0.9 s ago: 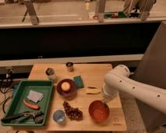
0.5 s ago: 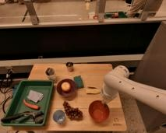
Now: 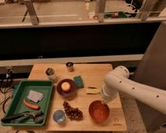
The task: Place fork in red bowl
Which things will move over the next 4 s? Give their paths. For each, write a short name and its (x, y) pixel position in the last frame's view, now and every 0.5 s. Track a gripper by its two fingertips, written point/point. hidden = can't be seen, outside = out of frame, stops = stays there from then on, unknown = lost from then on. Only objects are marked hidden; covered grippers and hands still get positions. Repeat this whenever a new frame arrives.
small metal fork: (104, 104) (108, 111) (109, 111) stops
robot's right gripper: (105, 103)/(102, 103) (106, 108)/(105, 108) (106, 110)/(105, 111) (105, 111)/(102, 113) (107, 108)/(100, 114) (105, 109)/(102, 112) (106, 108)/(101, 112) stops

